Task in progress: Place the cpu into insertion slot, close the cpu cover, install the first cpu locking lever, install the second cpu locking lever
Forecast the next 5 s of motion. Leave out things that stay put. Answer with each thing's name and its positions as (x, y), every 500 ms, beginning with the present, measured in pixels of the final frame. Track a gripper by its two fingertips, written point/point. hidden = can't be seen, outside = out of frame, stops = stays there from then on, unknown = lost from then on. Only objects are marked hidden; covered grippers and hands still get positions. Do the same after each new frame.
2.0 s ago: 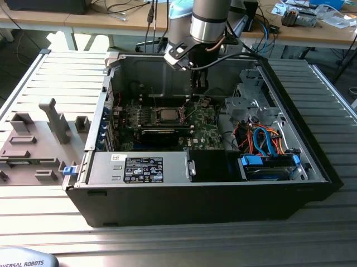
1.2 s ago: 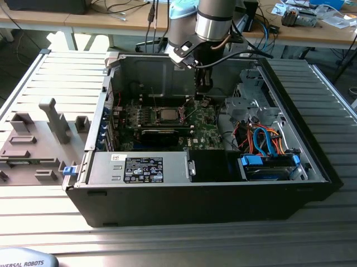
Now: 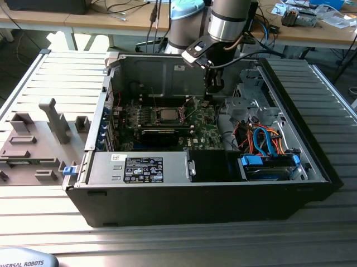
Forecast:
gripper: (207, 100)/(207, 100) (209, 100)/(209, 100) (209, 100)/(209, 100) (210, 100)/(210, 100) (209, 101)/(209, 101) (208, 102)/(208, 102) (206, 104)/(206, 104) (204, 104)/(204, 104) (201, 104)/(201, 104) stops

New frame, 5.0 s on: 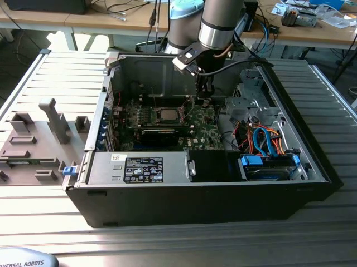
gripper: (198, 104)/(198, 104) (198, 104)/(198, 104) (197, 104)/(197, 104) (197, 104)/(196, 104) (196, 104)/(196, 104) (195, 104)/(195, 104) (193, 104)/(193, 104) (192, 104)/(192, 104) (191, 104)/(191, 104) stops

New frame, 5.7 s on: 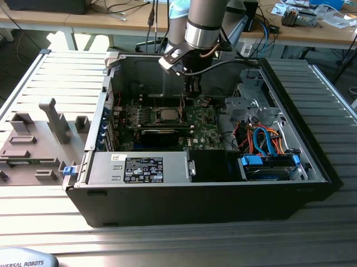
metal cpu cover: (180, 106) (174, 111) (169, 114) stops
gripper: (188, 105)/(188, 104) (186, 105)/(186, 105) (185, 105)/(185, 105) (183, 105)/(183, 105) (183, 105)/(183, 105) (182, 105)/(182, 105) (181, 105)/(181, 105) (180, 105)/(180, 105) (180, 105)/(180, 105) stops

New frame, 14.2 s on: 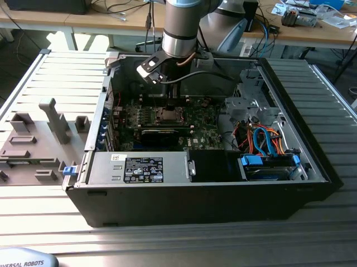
gripper: (170, 110)/(170, 110) (168, 111)/(168, 111) (165, 113)/(165, 113) (163, 114)/(163, 114) (162, 115)/(162, 115) (163, 115)/(163, 115) (169, 115)/(169, 115) (171, 114)/(171, 114) (172, 112)/(172, 112) stops

